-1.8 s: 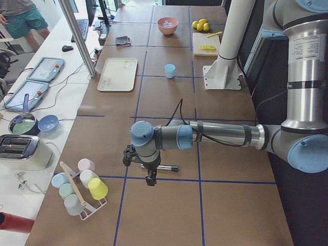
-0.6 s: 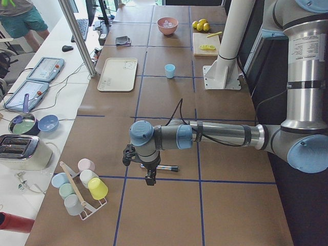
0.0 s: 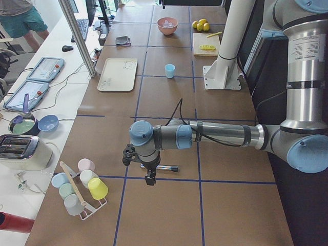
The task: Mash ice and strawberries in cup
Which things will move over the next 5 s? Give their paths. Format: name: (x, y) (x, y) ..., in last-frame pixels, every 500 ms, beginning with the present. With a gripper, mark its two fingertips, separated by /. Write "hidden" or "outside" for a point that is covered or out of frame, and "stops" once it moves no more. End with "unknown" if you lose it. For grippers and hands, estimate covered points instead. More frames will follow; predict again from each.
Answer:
robot's right gripper: (163, 10)/(160, 5) (164, 19)/(159, 15) (166, 24)/(161, 20) (168, 27)/(163, 23) (168, 27)/(163, 24) (166, 27)/(165, 25) (164, 23)/(163, 23) (162, 21)/(161, 20) (160, 33)/(159, 32) (163, 52)/(163, 50) (171, 67)/(172, 65)

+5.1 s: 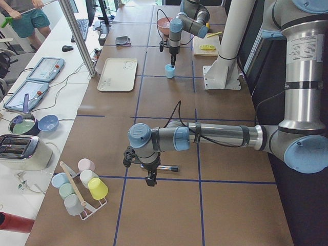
robot's right gripper: (173, 68)/(173, 66) (174, 69)/(174, 65) (171, 67)/(172, 60) (163, 51)/(163, 44) (160, 33)/(158, 27) (162, 20)/(162, 15) (165, 21)/(168, 18) (169, 28)/(172, 25) stops

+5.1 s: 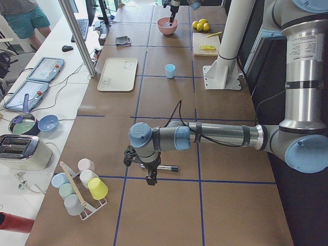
robot's right gripper: (170, 27)/(172, 23) (170, 26)/(171, 23) (170, 27)/(171, 24) (169, 25)/(170, 23) (168, 21)/(168, 20) (164, 24)/(164, 23) (160, 37)/(160, 35) (164, 52)/(164, 49) (170, 64)/(170, 61) (170, 65)/(170, 62) (168, 65)/(168, 57)

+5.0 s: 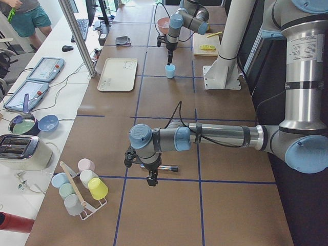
robot's right gripper: (168, 65)/(168, 57) (158, 49)/(158, 42) (154, 28)/(152, 22) (160, 15)/(157, 10) (165, 17)/(161, 12) (166, 22)/(164, 17) (166, 24)/(166, 19) (167, 26)/(167, 21) stops

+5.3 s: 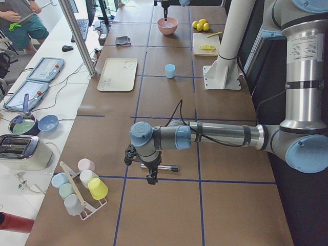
robot's left gripper: (156, 181)/(160, 163) (155, 180)/(159, 162) (154, 177)/(158, 160) (154, 177)/(158, 159) (154, 177)/(158, 160) (155, 178)/(159, 160) (155, 178)/(159, 160) (155, 177)/(159, 160) (152, 170)/(158, 154) (146, 164)/(153, 148) (137, 157)/(146, 143)
robot's right gripper: (165, 22)/(165, 20) (158, 24)/(158, 23) (158, 37)/(158, 36) (165, 52)/(164, 51) (171, 65)/(171, 63) (173, 67)/(172, 65) (172, 68)/(172, 62) (157, 55)/(158, 48) (146, 31)/(145, 25) (151, 10)/(148, 5) outside

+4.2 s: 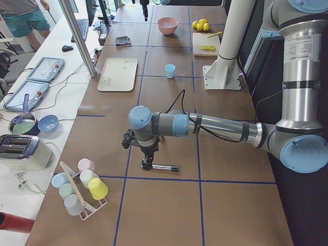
red strawberry: (162, 139) (162, 139) (162, 139) (162, 139) (162, 139) (162, 139) (162, 139) (162, 139) (162, 139) (161, 134) (159, 125)
robot's left gripper: (151, 168)/(157, 152) (142, 161)/(150, 146) (135, 155)/(144, 141) (135, 149)/(144, 134) (146, 139)/(152, 125) (157, 141)/(161, 128) (163, 144)/(166, 132) (160, 146)/(164, 134) (160, 142)/(163, 134) (161, 138)/(162, 134) (157, 120)/(159, 116)
robot's right gripper: (146, 23)/(144, 17) (155, 5)/(153, 1) outside stops

